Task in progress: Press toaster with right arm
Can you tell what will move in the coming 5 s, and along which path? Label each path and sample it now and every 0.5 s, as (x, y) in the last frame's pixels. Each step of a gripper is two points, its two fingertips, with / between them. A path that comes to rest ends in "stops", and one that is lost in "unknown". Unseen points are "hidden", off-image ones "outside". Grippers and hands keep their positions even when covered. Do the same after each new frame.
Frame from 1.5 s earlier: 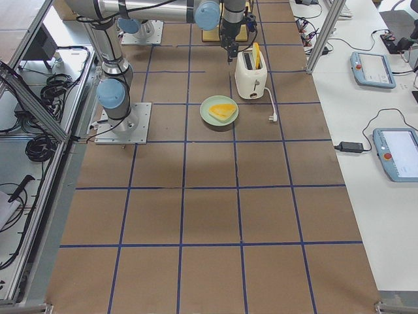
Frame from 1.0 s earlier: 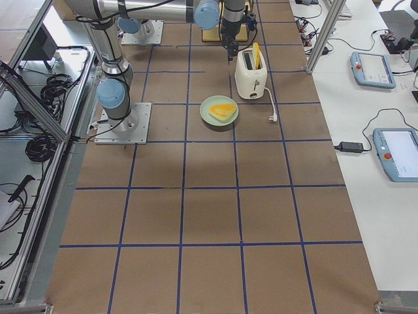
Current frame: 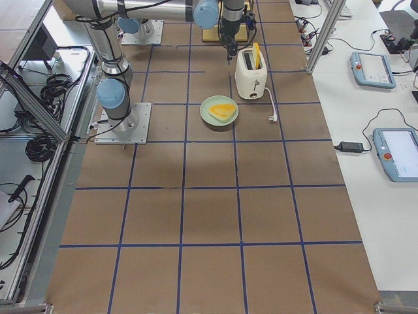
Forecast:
black gripper: (229, 61)/(229, 59) (229, 60)/(229, 58) (229, 60)/(229, 58) (233, 61)/(233, 59) (247, 67)/(246, 66) (252, 71)/(252, 70) (255, 74)/(256, 74) (256, 77)/(257, 77) (256, 80)/(257, 80) stops

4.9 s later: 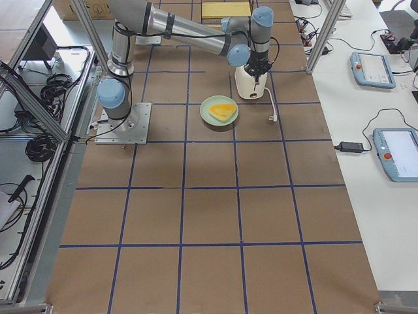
toaster lever: (257, 83) (257, 84) (257, 86) (257, 87) (257, 89) stops
black gripper: (256, 82)/(257, 82) (256, 83)/(258, 83) (257, 85)/(258, 85) (257, 86)/(258, 86) (257, 88)/(258, 88) stops

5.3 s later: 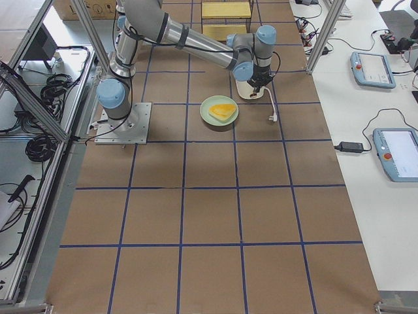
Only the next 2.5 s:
toaster lever: (257, 92) (257, 88) (257, 84) stops
black gripper: (257, 91)/(258, 91) (256, 85)/(262, 85) (255, 80)/(266, 79) (243, 67)/(259, 70) (228, 55)/(240, 59) (225, 56)/(225, 52)

